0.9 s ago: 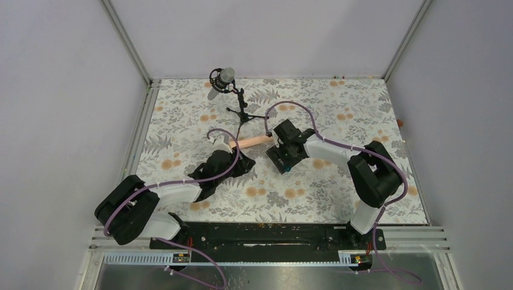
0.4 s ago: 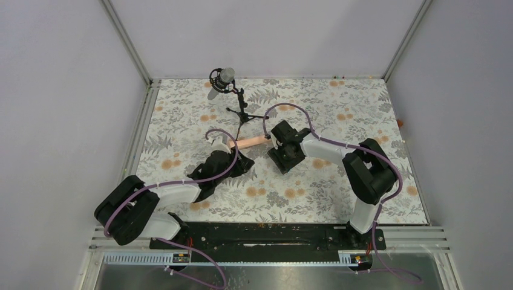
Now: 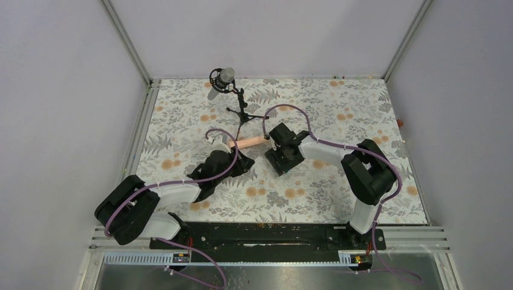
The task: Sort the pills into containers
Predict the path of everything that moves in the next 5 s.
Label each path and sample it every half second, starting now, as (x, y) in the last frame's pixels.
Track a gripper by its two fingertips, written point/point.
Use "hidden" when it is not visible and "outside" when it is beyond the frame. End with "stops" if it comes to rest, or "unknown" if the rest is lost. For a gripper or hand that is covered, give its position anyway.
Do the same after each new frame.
small teal pill box: hidden hidden hidden hidden hidden (277, 163) (274, 159) (272, 152) stops
robot's left gripper: (247, 163)/(253, 160) (251, 166)/(257, 163) (259, 164)/(265, 160) (264, 160)/(272, 154) (270, 162)/(274, 158) (273, 160)/(275, 158) (273, 156)/(274, 154) (271, 149)/(272, 146) stops
robot's right gripper: (279, 174)/(292, 166) (281, 173)/(289, 167) (276, 171)/(284, 166) (274, 171)/(281, 166) (272, 170)/(280, 165) (268, 172)/(284, 164) (278, 156)/(293, 154) (273, 152)/(279, 156) stops

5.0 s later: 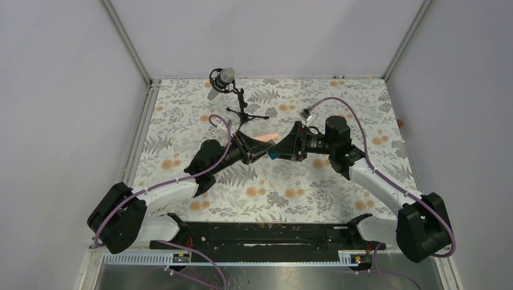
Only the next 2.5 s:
small teal pill box: (273, 151) (277, 164) (283, 170) stops
robot's left gripper: (271, 147)/(272, 145) (274, 168)/(277, 166) (281, 167)/(285, 165) (265, 166)/(281, 159) (230, 163)/(249, 158) (182, 164)/(201, 158)
robot's right gripper: (271, 150)/(276, 154) (289, 149)/(303, 152) (293, 151)/(308, 154) (297, 152)/(314, 156) (339, 148)/(364, 154) (411, 159)/(442, 173)

